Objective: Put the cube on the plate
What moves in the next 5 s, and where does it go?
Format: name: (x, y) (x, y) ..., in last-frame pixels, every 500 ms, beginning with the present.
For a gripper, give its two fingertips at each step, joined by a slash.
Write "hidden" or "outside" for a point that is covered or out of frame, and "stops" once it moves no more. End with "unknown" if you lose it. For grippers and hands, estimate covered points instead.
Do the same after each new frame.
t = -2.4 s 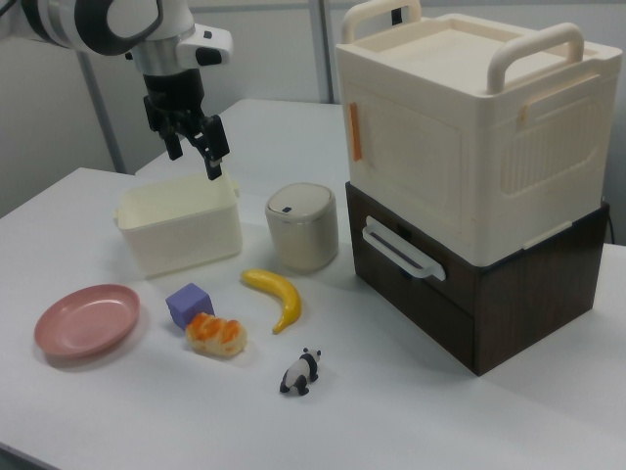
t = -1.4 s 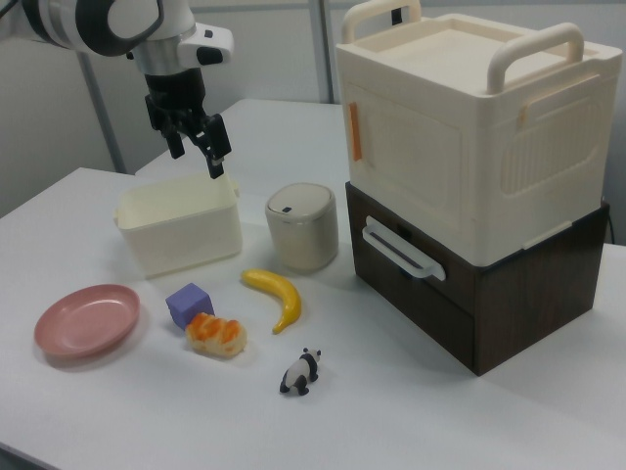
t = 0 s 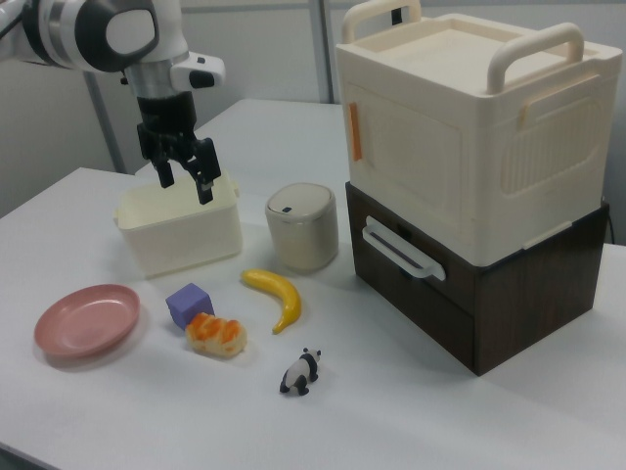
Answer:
gripper: (207, 201)/(171, 187) (194, 224)/(162, 208) (193, 235)/(161, 220) (199, 262)/(168, 251) (214, 296)/(187, 287) (205, 301)/(180, 293) (202, 293)/(177, 285) (197, 294)/(173, 286) (201, 310)/(178, 304) (199, 317)/(183, 312) (194, 314)/(179, 310)

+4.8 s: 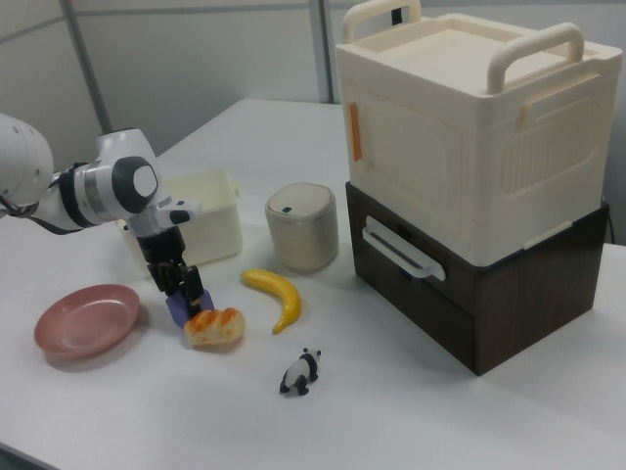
purple cube: (190, 307) (183, 303) (176, 299) (170, 295) (174, 302) (178, 310) (181, 315) (186, 309) (190, 302) (193, 302) (196, 303)
toy bread roll: (214, 327) (208, 323) (202, 318) (197, 315) (200, 324) (203, 333) (206, 340) (211, 333) (216, 327) (218, 329) (219, 332)
gripper: (198, 317)/(183, 312) (177, 304)/(162, 302) (173, 302)/(158, 300) (178, 302)/(163, 300) (181, 307)/(166, 304) (186, 319)/(166, 315) (193, 324)/(174, 321) (192, 323)/(177, 320) (201, 314)/(186, 311) (206, 300)/(191, 296) (206, 304)/(190, 299)

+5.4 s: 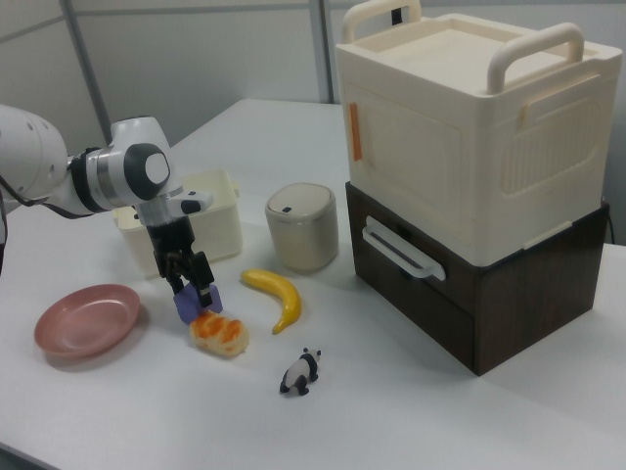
purple cube: (198, 304) (199, 304) (200, 304) (200, 303) (198, 302) (179, 293) (154, 289) (128, 289) (102, 288) (102, 306) (103, 313)
gripper: (207, 306)/(184, 299) (207, 310)/(184, 303) (203, 314)/(189, 310) (203, 314)/(189, 310) (201, 310)/(187, 307) (185, 298)/(171, 295) (149, 292)/(135, 290) (107, 292)/(94, 290) (104, 294)/(90, 291) (105, 293)/(84, 291) (112, 283)/(91, 282)

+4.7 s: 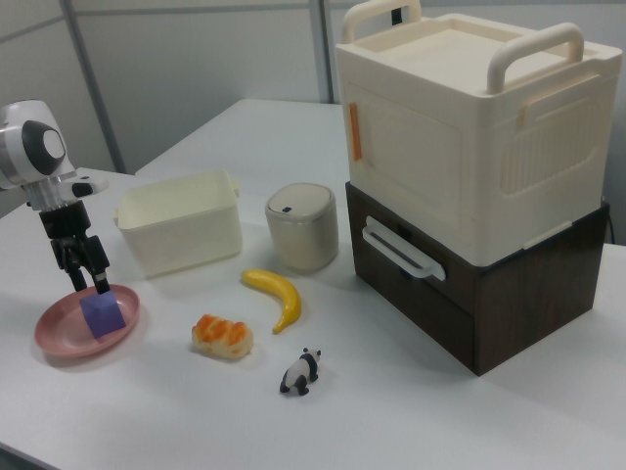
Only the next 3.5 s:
gripper: (105, 292)/(84, 290) (124, 262)/(101, 260) (194, 204)/(166, 200) (266, 177)/(233, 167) (259, 188)/(224, 179) (261, 188)/(225, 179) (255, 192)/(220, 179) (236, 194)/(203, 171)

